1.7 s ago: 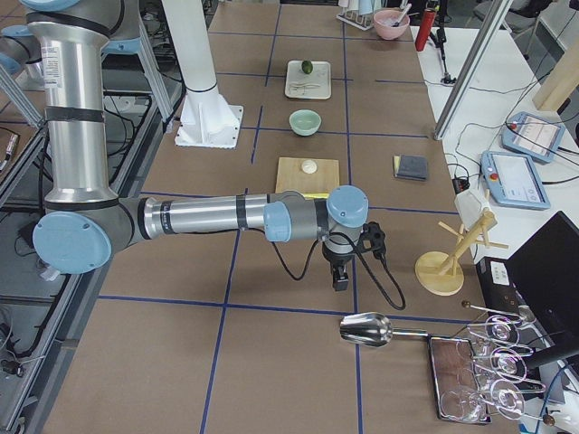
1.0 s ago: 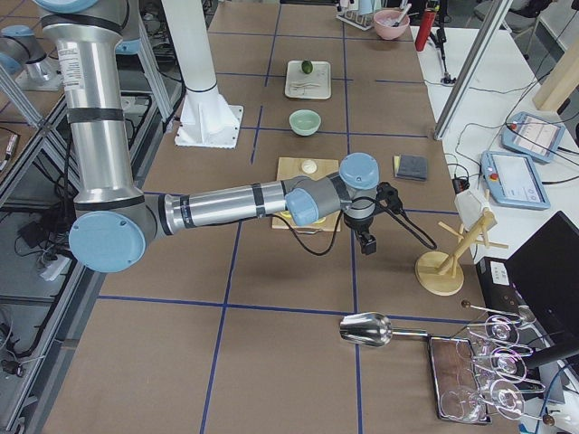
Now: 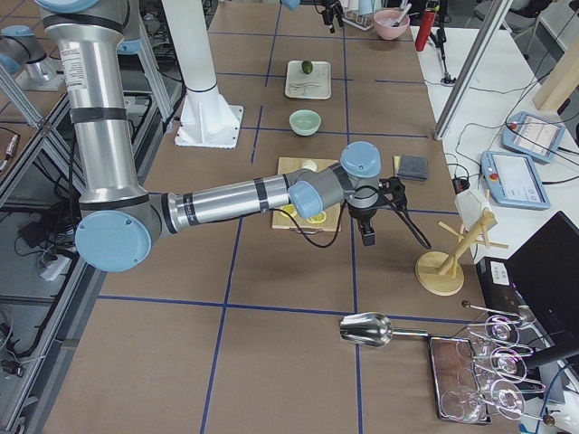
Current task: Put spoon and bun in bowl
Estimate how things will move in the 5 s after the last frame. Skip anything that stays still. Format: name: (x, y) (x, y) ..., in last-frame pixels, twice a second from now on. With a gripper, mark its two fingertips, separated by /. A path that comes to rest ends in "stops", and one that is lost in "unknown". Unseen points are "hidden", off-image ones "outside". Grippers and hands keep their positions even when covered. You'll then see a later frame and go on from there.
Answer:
white spoon: (305, 85) (305, 85) (305, 85) (305, 85) (305, 85) (305, 85) (305, 90) (304, 99) (304, 109) (307, 113) (310, 115)
robot's left gripper: (341, 28)/(333, 35) (323, 54)/(320, 62) (316, 74)/(315, 82) (312, 81)/(311, 89) (312, 83)/(311, 89) (311, 85)/(311, 87) (312, 84)/(312, 86) (315, 94)/(316, 95) (310, 111)/(312, 112) (307, 114)/(309, 116) (309, 99)/(313, 108)

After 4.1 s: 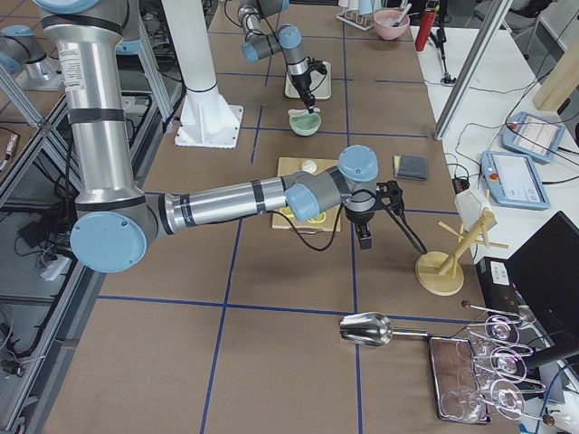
white spoon: (304, 111) (308, 113) (311, 115) (315, 117) hidden hidden hidden hidden (315, 118) stops
round white bun: (308, 166) hidden hidden hidden hidden (308, 166) (308, 166) (308, 166) (308, 166) (310, 155) (312, 139)
robot's left gripper: (309, 113)/(310, 115) (307, 112)/(310, 116) (313, 91)/(315, 101) (342, 50)/(336, 61) outside/(343, 9) outside outside stops
robot's right gripper: (357, 218)/(363, 245) (356, 219)/(362, 245) (356, 214)/(363, 241) (355, 194)/(365, 220) (347, 170)/(357, 194) (335, 148)/(342, 170) (319, 143)/(325, 161) (310, 152)/(314, 166) (308, 160)/(311, 171) (309, 163)/(310, 166) (311, 142)/(312, 144)

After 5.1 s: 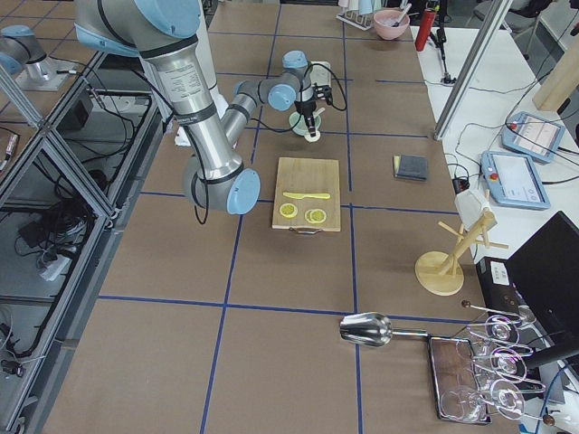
round white bun: (312, 136) (309, 129) (306, 123) stops
robot's right gripper: (313, 135)/(313, 137) (312, 115)/(312, 117) (304, 113)/(304, 119) (303, 108)/(305, 120) (309, 106)/(312, 117) (335, 111)/(342, 124) (367, 159)/(382, 176) (354, 235)/(370, 260) (327, 280)/(333, 312) (319, 285)/(324, 317) (323, 296)/(329, 329)

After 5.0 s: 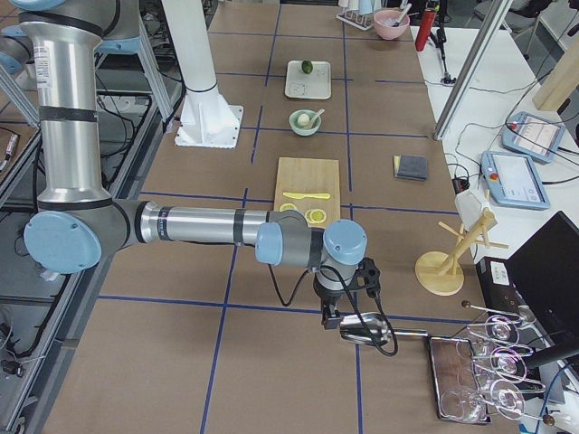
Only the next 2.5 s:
robot's right gripper: (322, 295)/(328, 327) (332, 284)/(340, 317) (319, 269)/(324, 301) stops

